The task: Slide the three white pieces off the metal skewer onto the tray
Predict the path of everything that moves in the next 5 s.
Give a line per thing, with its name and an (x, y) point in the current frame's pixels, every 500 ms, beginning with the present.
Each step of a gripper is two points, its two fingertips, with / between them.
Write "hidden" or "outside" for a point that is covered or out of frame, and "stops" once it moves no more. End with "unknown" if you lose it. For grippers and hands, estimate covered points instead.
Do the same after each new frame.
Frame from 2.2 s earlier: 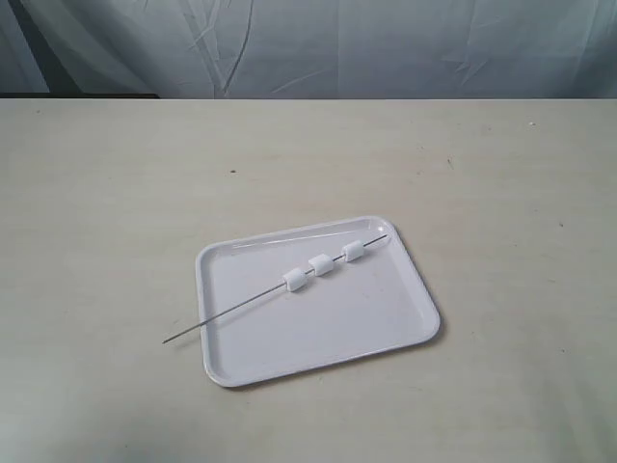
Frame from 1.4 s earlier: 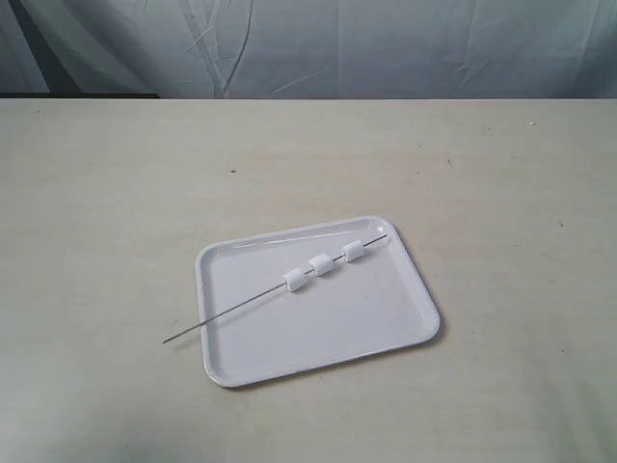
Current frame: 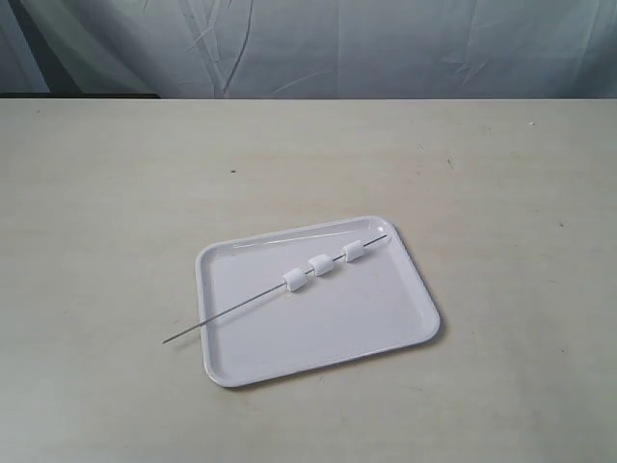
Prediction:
metal skewer: (275, 288) (275, 288) (275, 288) (275, 288) (275, 288) (275, 288) (276, 291) (279, 293) (278, 277) (263, 264) (235, 287)
white marshmallow: (353, 251) (353, 251) (353, 251) (353, 251) (353, 251) (353, 251) (353, 250) (357, 254) (361, 241) (347, 216) (328, 221)
white marshmallow: (321, 264) (321, 264) (321, 264) (321, 264) (321, 264) (321, 264) (322, 265) (326, 268) (327, 254) (315, 232) (294, 242)
white marshmallow: (295, 280) (295, 280) (295, 280) (295, 280) (295, 280) (295, 280) (296, 281) (299, 283) (300, 267) (289, 249) (266, 264)
robot's left gripper: outside outside outside (178, 181)/(203, 198) (245, 286)/(261, 316) (231, 306)/(245, 332) (239, 314)/(248, 330) (242, 318)/(244, 322) (243, 305)/(244, 307) (232, 273)/(233, 274) (203, 310)/(205, 311)
robot's right gripper: outside outside outside (480, 136)/(507, 135) (461, 184)/(486, 182) (457, 196)/(481, 194) (455, 200)/(479, 199) (454, 200)/(478, 199) (452, 196)/(476, 195) (409, 215)/(447, 225) (348, 228)/(375, 254)

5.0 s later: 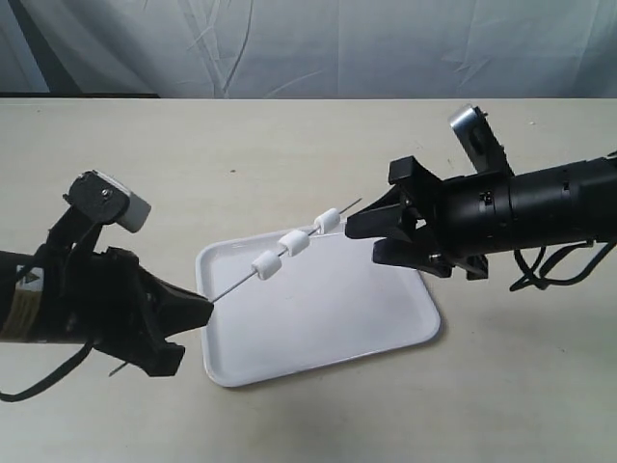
metal skewer: (235, 287) (229, 287) (233, 306) (246, 309) (247, 305) (243, 304) (239, 306) (222, 318) (205, 332) (196, 326) (198, 351)
white marshmallow: (328, 221) (327, 210) (335, 230) (355, 235) (358, 232) (352, 231) (342, 220) (336, 195) (357, 153) (366, 232) (296, 330)
white marshmallow: (294, 242) (291, 236) (301, 253) (316, 258) (319, 253) (312, 252) (301, 248) (278, 250) (259, 264) (247, 258) (246, 290)
white marshmallow: (266, 264) (262, 261) (270, 279) (283, 284) (285, 280) (278, 279) (269, 279) (248, 286) (231, 299) (221, 293) (222, 321)
robot's left gripper: (203, 310)/(205, 311) (196, 313)/(197, 314) (201, 332)/(203, 333) (213, 337)/(215, 338) (210, 332)/(211, 333) (206, 330)/(207, 331) (199, 344)/(200, 345) (182, 357)/(184, 359) (174, 383)/(175, 384) (166, 370)/(168, 371) (171, 393)/(173, 394)
robot's right gripper: (348, 228)/(375, 254) (337, 217)/(360, 245) (337, 217)/(360, 244) (337, 217)/(360, 244) (340, 222)/(354, 240) (342, 224)/(348, 232) (336, 219)/(343, 227) (329, 187)/(335, 195) (350, 137)/(357, 146) (364, 231)/(373, 237) (317, 265)/(339, 281)

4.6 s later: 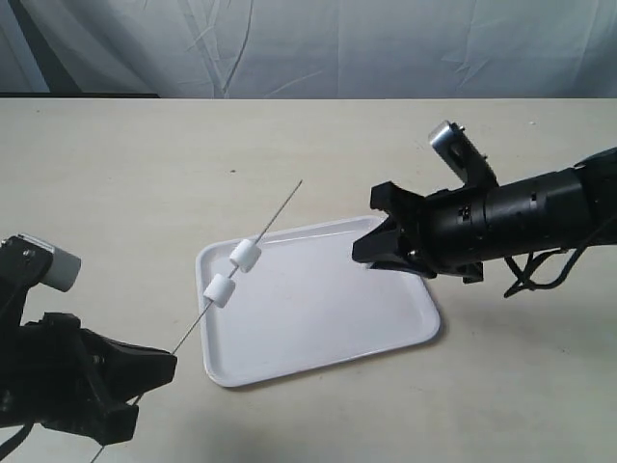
metal skewer: (195, 324) (199, 358) (228, 308) (233, 312) (240, 314) (243, 316) (239, 323) (227, 323) (213, 322) (227, 288) (239, 285)
white marshmallow: (367, 255) (278, 348) stops
white marshmallow: (245, 256) (247, 298) (278, 244) (284, 246) (295, 250) (300, 253) (302, 256) (330, 223) (364, 180) (321, 285) (302, 305)
white marshmallow: (219, 290) (223, 329) (254, 276) (260, 277) (268, 279) (272, 280) (270, 288) (254, 288) (234, 287) (244, 258) (256, 256)
robot's left gripper: (167, 367)/(169, 368) (172, 398)/(174, 398) (205, 346)/(206, 346) (210, 347)/(211, 348) (217, 350)/(219, 351) (219, 352)/(220, 353) (211, 362)/(213, 362) (203, 385)/(204, 386) (194, 365)/(195, 365) (207, 339)/(208, 340) (206, 362)/(207, 362)
robot's right gripper: (358, 250)/(367, 257) (311, 262)/(333, 279) (292, 254)/(312, 273) (285, 239)/(304, 258) (285, 239)/(304, 258) (286, 242)/(301, 256) (288, 247)/(298, 257) (329, 167)/(338, 178) (353, 178)/(362, 188) (320, 256)/(338, 269) (292, 254)/(310, 271)

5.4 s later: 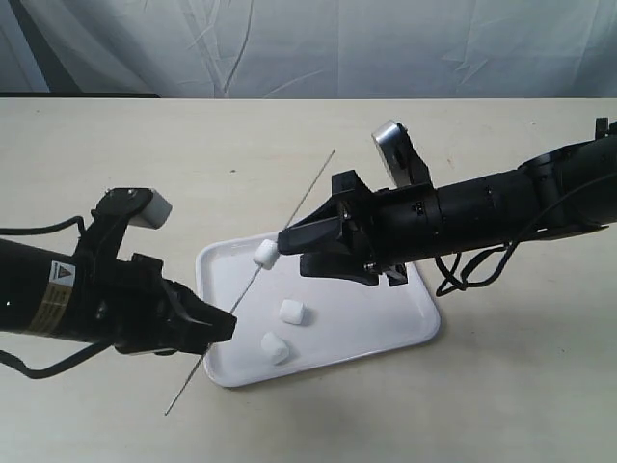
metal skewer: (250, 283) (260, 278) (271, 273) (277, 269) (272, 274) (250, 293) (232, 280) (236, 260) (244, 254) (243, 261) (238, 274)
white marshmallow: (267, 254) (276, 251) (286, 248) (291, 247) (289, 242) (276, 239) (260, 218) (260, 203) (268, 202) (272, 201) (274, 201)
robot's left gripper: (228, 326)/(229, 327) (246, 317)/(247, 318) (255, 321)/(256, 321) (255, 320)/(256, 320) (254, 320)/(255, 320) (231, 347)/(233, 347) (206, 326)/(208, 327) (218, 319)/(219, 320) (227, 308)/(228, 309) (226, 308)/(228, 308) (220, 330)/(221, 331)
robot's right gripper: (281, 242)/(303, 266) (276, 231)/(297, 257) (281, 235)/(294, 253) (281, 235)/(295, 252) (285, 239)/(294, 249) (283, 207)/(292, 216) (272, 173)/(293, 196) (251, 187)/(271, 207) (252, 191)/(271, 209) (258, 194)/(268, 204) (261, 192)/(272, 202)

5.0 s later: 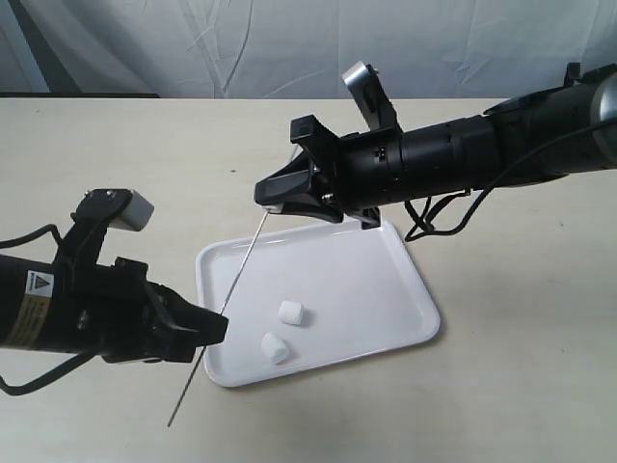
metal skewer: (238, 274) (233, 302) (233, 314) (239, 314) (254, 298) (271, 293) (273, 313) stops
white marshmallow: (274, 201) (301, 188) (338, 173) (341, 221) (319, 281) (303, 288) stops
robot's left gripper: (220, 330)/(221, 331) (216, 367)/(218, 368) (218, 380)/(219, 381) (209, 353)/(210, 353) (235, 337)/(237, 337) (250, 341)/(251, 341) (237, 335)/(262, 342) (127, 163)/(155, 166) outside stops
robot's right gripper: (261, 192)/(272, 202) (294, 172)/(304, 182) (343, 132)/(351, 144) (323, 238)/(335, 243) (319, 262)/(348, 272) (327, 194)/(358, 197) (338, 174)/(370, 175) (413, 45)/(455, 26) outside outside outside

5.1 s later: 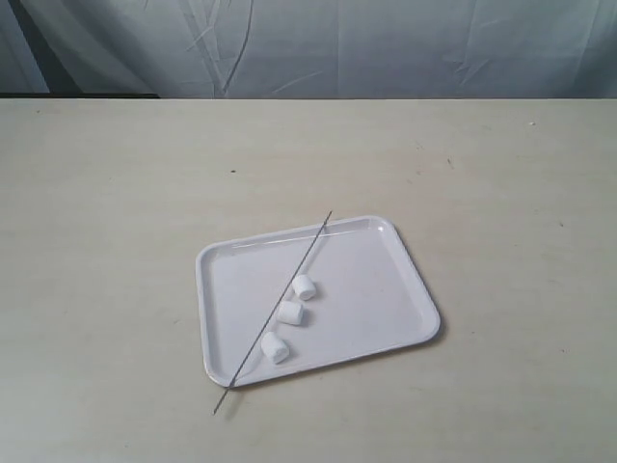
robot's right gripper: outside outside outside (603, 318)/outside (602, 320)/outside (602, 320)/outside (602, 321)/outside (602, 321)/outside outside outside outside

